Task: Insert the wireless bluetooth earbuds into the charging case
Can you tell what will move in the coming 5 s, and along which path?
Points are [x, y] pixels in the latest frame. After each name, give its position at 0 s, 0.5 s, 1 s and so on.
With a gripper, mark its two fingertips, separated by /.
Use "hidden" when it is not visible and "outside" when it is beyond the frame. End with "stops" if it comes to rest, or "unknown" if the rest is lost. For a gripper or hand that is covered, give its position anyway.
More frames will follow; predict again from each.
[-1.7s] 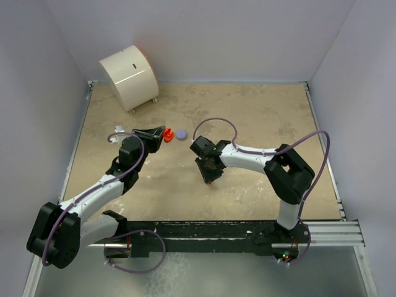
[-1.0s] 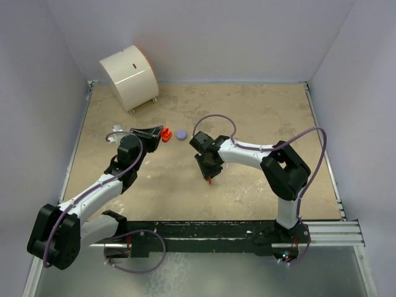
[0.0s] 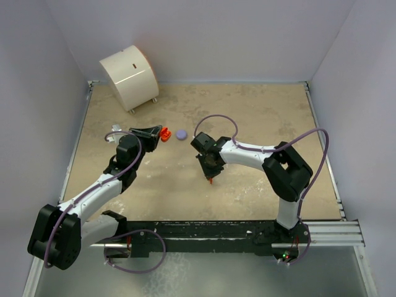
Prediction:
orange charging case: [165, 134] [166, 134] [170, 137] [177, 139] [182, 136] [188, 132] stops
orange earbud: [210, 181] hidden hidden hidden [197, 118] [193, 123] [191, 126] stops
robot's left gripper: [160, 129]/[160, 126] [160, 129]/[160, 126] [165, 132]/[166, 129] [173, 132]/[173, 130] [177, 131]/[177, 129] [185, 127]/[185, 124] stops
robot's right gripper: [209, 177]/[211, 177] [204, 157]/[206, 157] [202, 127]/[204, 126] [202, 119]/[204, 118] [193, 118]/[196, 116] [189, 122]/[191, 121] [186, 127]/[188, 125] stops

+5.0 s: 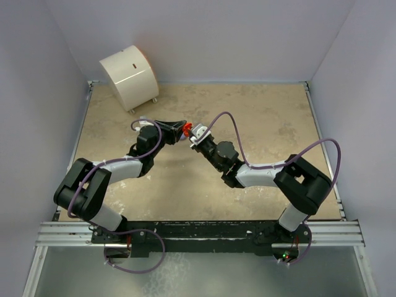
orange charging case: [187, 129] [187, 129] [187, 128] [185, 127] [184, 126] [184, 125] [183, 125] [182, 127] [181, 124] [180, 120] [182, 123]
robot's left gripper: [185, 125]/[185, 122] [185, 124]/[185, 122] [185, 124]/[185, 121] [183, 124]/[183, 121] [182, 122]/[182, 120] [181, 121]/[181, 119] [180, 120]/[180, 118] [179, 123]/[179, 120] [170, 119]/[169, 116] [173, 117]/[172, 114] [176, 121]/[176, 118]
robot's right gripper: [186, 129]/[188, 127] [187, 128]/[189, 126] [186, 128]/[188, 126] [183, 127]/[184, 126] [182, 127]/[183, 126] [179, 130]/[185, 125] [182, 117]/[200, 107] [186, 125]/[204, 118] [190, 135]/[210, 128] [182, 134]/[203, 126] [179, 131]/[200, 122]

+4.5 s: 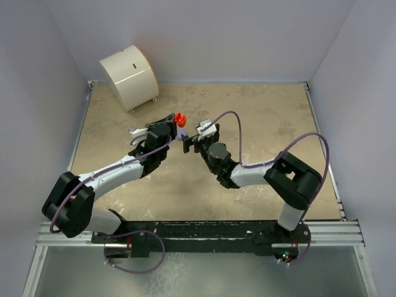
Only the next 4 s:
orange charging case: [180, 120] [183, 123] [184, 126] [181, 130] [187, 138] [212, 132] [221, 129] stops
robot's left gripper: [173, 117]/[173, 114] [176, 121]/[176, 118] [177, 125]/[176, 121] [173, 129]/[173, 126] [178, 140]/[179, 138] [208, 126]/[210, 124] [217, 123]/[224, 119] [194, 121]/[205, 115] [128, 126]/[140, 116]
robot's right gripper: [182, 134]/[203, 125] [179, 131]/[199, 122] [181, 129]/[202, 122] [190, 131]/[211, 125] [210, 118]/[233, 119] [225, 114]/[248, 117] [231, 112]/[253, 115] [230, 113]/[253, 115] [252, 106]/[272, 115]

